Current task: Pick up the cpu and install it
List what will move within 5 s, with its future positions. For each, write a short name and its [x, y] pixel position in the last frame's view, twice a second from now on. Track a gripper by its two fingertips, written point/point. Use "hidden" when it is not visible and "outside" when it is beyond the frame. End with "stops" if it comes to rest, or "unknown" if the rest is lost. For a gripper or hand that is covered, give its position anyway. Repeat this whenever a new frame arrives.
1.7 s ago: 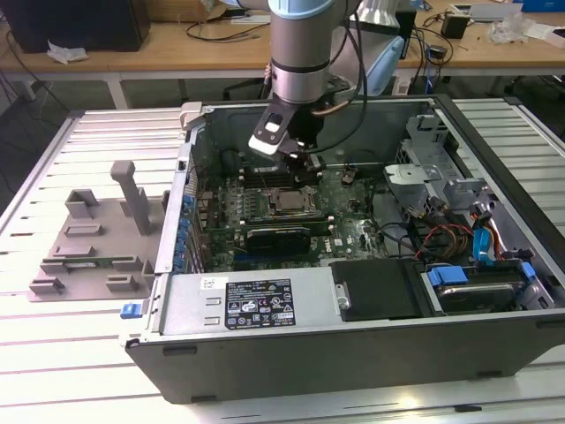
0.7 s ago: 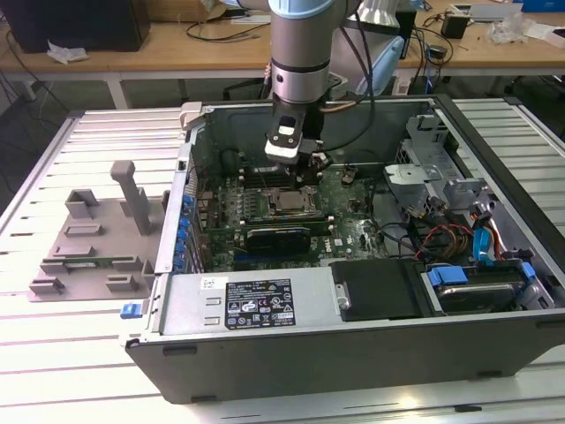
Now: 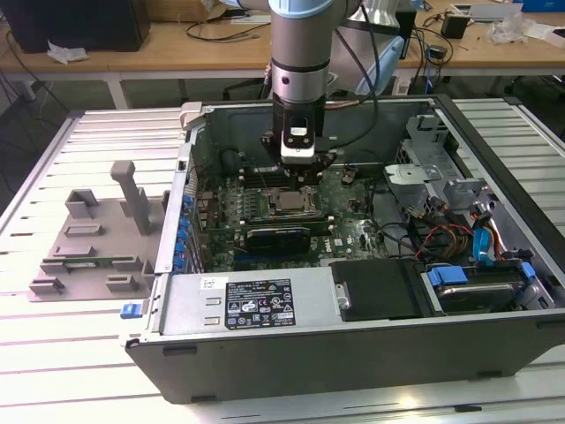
gripper: [296, 189]/[296, 188] [296, 189]/[296, 189] [296, 189]/[296, 189] [296, 189]/[296, 189] [296, 189]/[295, 189] [296, 189]/[295, 189] [292, 192]/[292, 192] [284, 196]/[284, 196] [279, 198]/[278, 198] [277, 199]/[276, 199] [275, 200]/[274, 200]

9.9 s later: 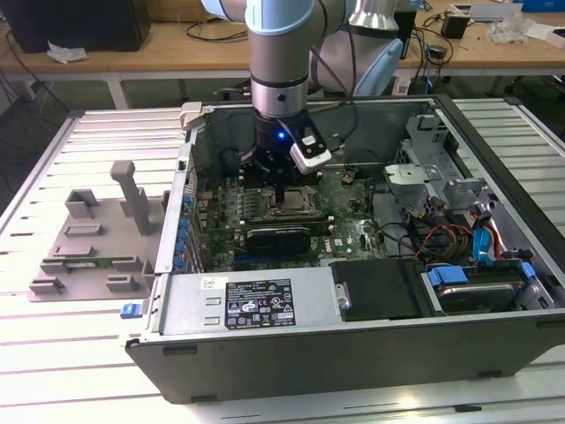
gripper: [281, 200]/[281, 200] [283, 201]/[282, 201] [283, 202]/[282, 202] [282, 202]/[282, 202] [282, 201]/[282, 201] [283, 201]/[283, 201] [285, 201]/[284, 201] [285, 198]/[285, 198] [285, 190]/[285, 190] [285, 185]/[285, 185] [292, 184]/[292, 185]

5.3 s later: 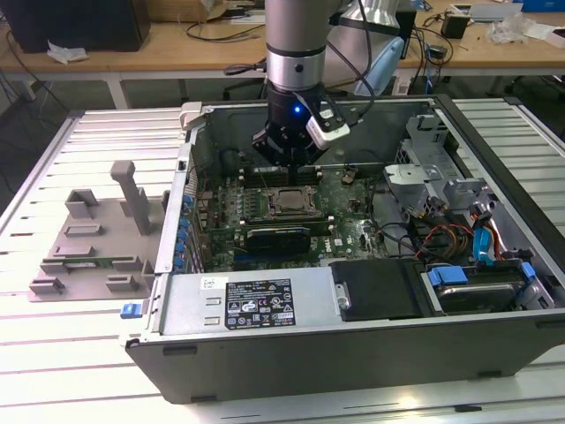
gripper: [292, 182]/[292, 182] [293, 181]/[292, 181] [293, 181]/[292, 181] [293, 180]/[292, 180] [292, 180]/[292, 180] [283, 181]/[282, 181] [267, 181]/[267, 181] [253, 181]/[252, 181] [251, 176]/[250, 176] [250, 172]/[250, 172] [253, 172]/[252, 172]

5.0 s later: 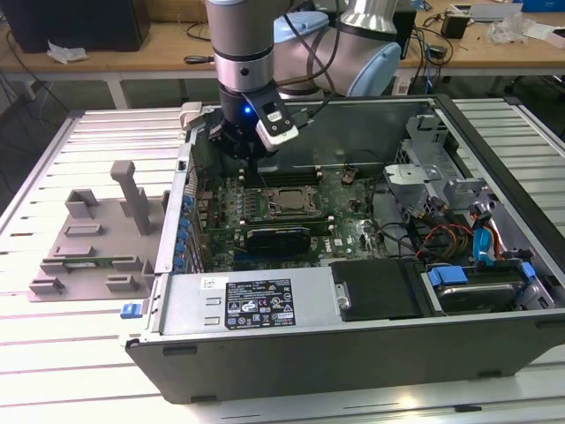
gripper: [253, 172]/[252, 172] [262, 172]/[261, 172] [268, 172]/[268, 172] [274, 172]/[274, 172] [278, 172]/[278, 172] [279, 171]/[278, 171] [272, 171]/[272, 171] [261, 171]/[261, 171] [250, 172]/[249, 172] [248, 167]/[248, 167] [253, 167]/[253, 167]

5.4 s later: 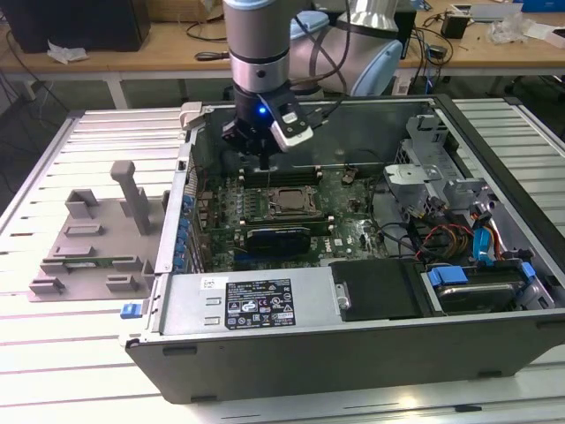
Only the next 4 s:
thin metal socket lever: [268, 177] [279, 178] [285, 179] [285, 179] [285, 179] [285, 179] [285, 180] stops
gripper: [268, 167]/[268, 167] [278, 167]/[278, 167] [279, 170]/[278, 170] [279, 174]/[278, 174] [280, 178]/[279, 178] [282, 178]/[282, 178] [285, 178]/[285, 178] [286, 177]/[286, 177] [292, 179]/[292, 179]

